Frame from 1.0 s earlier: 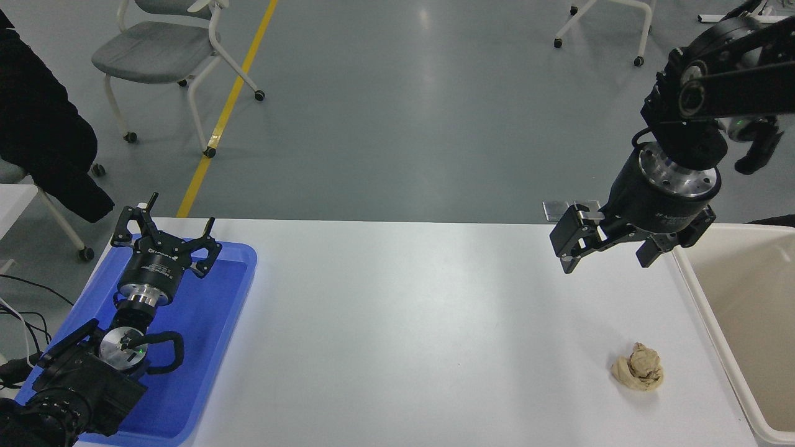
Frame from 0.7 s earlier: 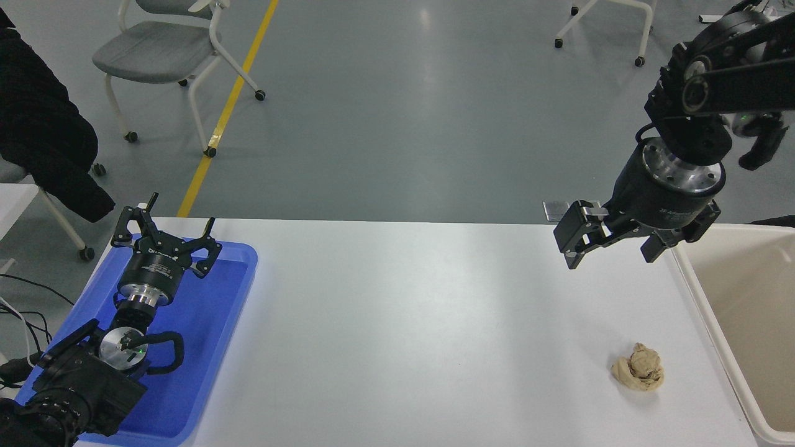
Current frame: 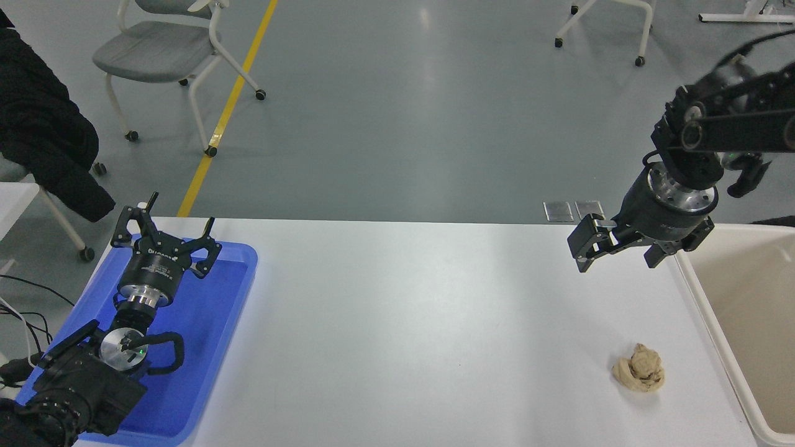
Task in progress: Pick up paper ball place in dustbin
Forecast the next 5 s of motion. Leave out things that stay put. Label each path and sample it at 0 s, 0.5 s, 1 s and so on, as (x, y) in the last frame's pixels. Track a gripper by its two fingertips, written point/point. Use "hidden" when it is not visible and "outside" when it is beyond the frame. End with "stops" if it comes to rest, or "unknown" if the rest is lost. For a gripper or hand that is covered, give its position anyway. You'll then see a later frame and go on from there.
crumpled brown paper ball: (638, 369) (638, 369) (638, 369) (638, 369) (635, 349) (669, 289) (695, 233) (711, 212) hidden hidden (777, 311)
right gripper: (581, 269)/(651, 264) (623, 317)/(685, 322) (631, 365)/(687, 365) (610, 371)/(657, 382) (625, 353)/(645, 356) (662, 289)/(682, 290) (687, 232)/(708, 231) (703, 212)/(724, 210) outside outside (747, 304)/(764, 323)

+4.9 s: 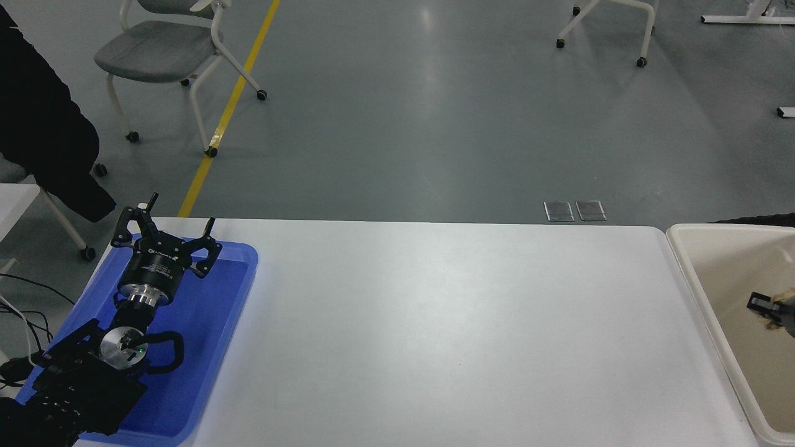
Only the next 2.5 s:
crumpled brown paper ball: (780, 309) (765, 318) hidden hidden hidden hidden
right gripper: (750, 303)/(768, 322) (732, 309)/(749, 329) (717, 301)/(756, 333) (656, 197)/(664, 247) (550, 142)/(515, 190) (575, 198)/(535, 240)

